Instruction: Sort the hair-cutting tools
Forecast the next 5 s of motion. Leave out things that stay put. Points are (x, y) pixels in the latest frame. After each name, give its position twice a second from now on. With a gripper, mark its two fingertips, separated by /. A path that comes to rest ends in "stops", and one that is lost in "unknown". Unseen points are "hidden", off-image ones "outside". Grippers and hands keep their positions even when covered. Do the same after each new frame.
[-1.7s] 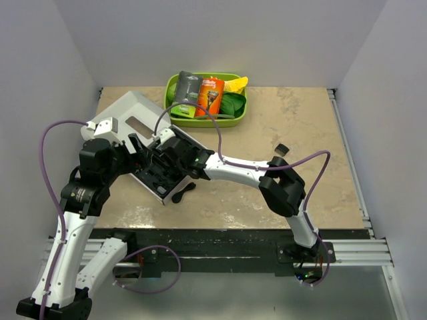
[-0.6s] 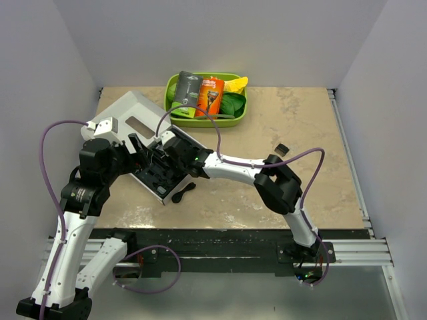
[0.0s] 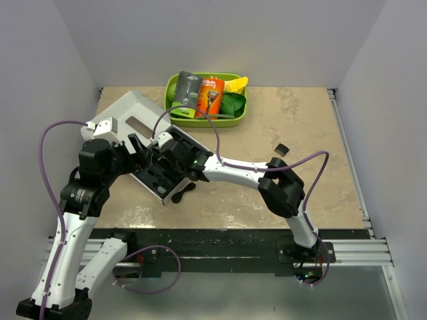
robot's left gripper: (130, 156)/(151, 151) (129, 156)/(151, 151) (130, 156)/(152, 151) (130, 156)/(151, 151) (129, 154)/(151, 149) (131, 153)/(152, 149) (140, 160)/(160, 156) (145, 161)/(164, 158) stops
robot's right gripper: (172, 167)/(172, 167) (175, 168)/(175, 168) (175, 169)/(175, 169) (174, 173)/(174, 173) (175, 170)/(175, 170) (210, 132)/(221, 131) (262, 124)/(278, 129) (270, 140)/(290, 147) (273, 144)/(291, 153) (274, 145)/(292, 155) (280, 145)/(290, 151)

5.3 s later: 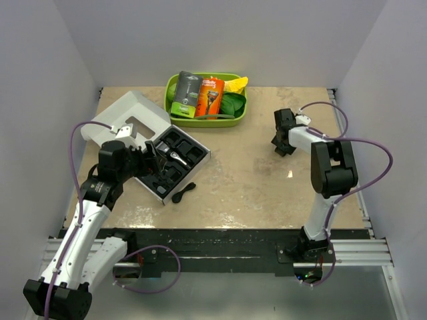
black clipper comb guard: (282, 149) (261, 137) hidden hidden hidden hidden hidden hidden hidden (180, 143) (181, 143)
robot's right gripper: (280, 145)/(289, 151) (257, 131)/(268, 133) (216, 123)/(226, 119) (186, 135)/(192, 126) (178, 136)/(180, 125) (178, 150)/(178, 139) (179, 149)/(177, 138) (180, 151)/(178, 139) (180, 153)/(178, 138) (177, 138)/(180, 126) (175, 134)/(175, 134)

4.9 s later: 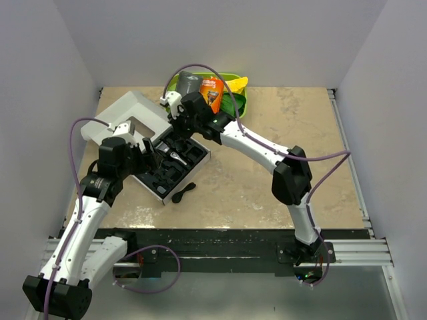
robot's right gripper: (175, 131)/(175, 131) (173, 134)/(173, 134) (172, 131)/(172, 131) (175, 136)/(175, 136) (176, 139)/(176, 139) (177, 138)/(177, 138) (170, 142)/(170, 142) (171, 143)/(171, 143) (177, 149)/(177, 149) stops

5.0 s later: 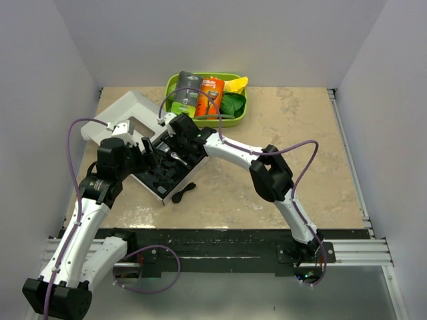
robot's right gripper: (179, 148)/(179, 148) (173, 134)/(173, 134) (181, 144)/(181, 144) (181, 144)/(181, 144) (183, 145)/(186, 143) (183, 191)/(189, 183) (184, 190)/(192, 181) (185, 190)/(193, 182) (188, 183)/(188, 183) (195, 189)/(199, 186) (174, 194)/(193, 183)

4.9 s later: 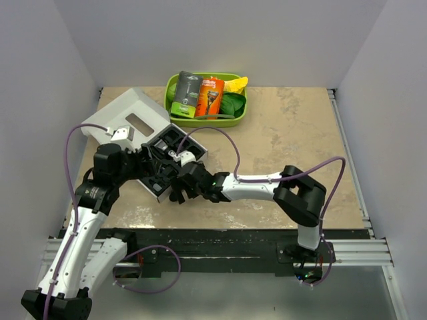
bundled black cable: (179, 191) (179, 191) hidden hidden hidden hidden hidden (179, 217) stops
robot's left gripper: (141, 163)/(160, 161) (141, 163)/(161, 162) (141, 164)/(161, 162) (141, 164)/(161, 162) (141, 164)/(161, 163) (139, 164)/(159, 162) (130, 163)/(151, 160) (136, 161)/(158, 159) (156, 190)/(171, 187) (161, 191)/(175, 188) (182, 185)/(198, 185)
robot's right gripper: (177, 194)/(196, 183) (174, 194)/(195, 187) (183, 189)/(192, 187) (194, 190)/(199, 189) (199, 193)/(203, 192) (174, 185)/(176, 184) (155, 181)/(160, 178) (187, 161)/(213, 151) (231, 161)/(256, 158) (222, 175)/(246, 171) (220, 176)/(244, 173)

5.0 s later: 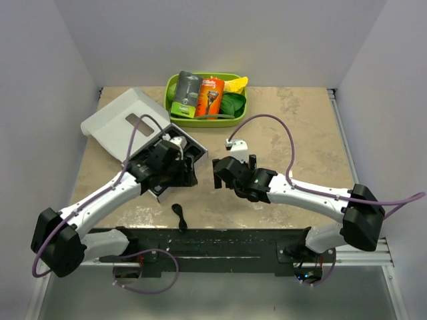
bundled black cable: (179, 217) (179, 217) (179, 217) (179, 217) (179, 217) hidden (156, 164) (147, 151) (146, 157) (145, 159) (144, 160)
robot's left gripper: (181, 182)/(197, 182) (179, 208)/(195, 208) (177, 216)/(193, 214) (175, 219)/(190, 217) (182, 218)/(183, 218) (190, 198)/(190, 198) (159, 162)/(159, 162) (157, 146)/(158, 146) (158, 156)/(158, 156) (154, 159)/(154, 158) (143, 147)/(143, 147)
robot's right gripper: (220, 176)/(244, 173) (221, 177)/(245, 175) (218, 180)/(242, 177) (216, 183)/(239, 179) (216, 185)/(239, 181) (215, 188)/(238, 184) (214, 188)/(237, 183) (214, 190)/(238, 185) (213, 193)/(237, 188) (211, 197)/(235, 191) (208, 202)/(230, 194)

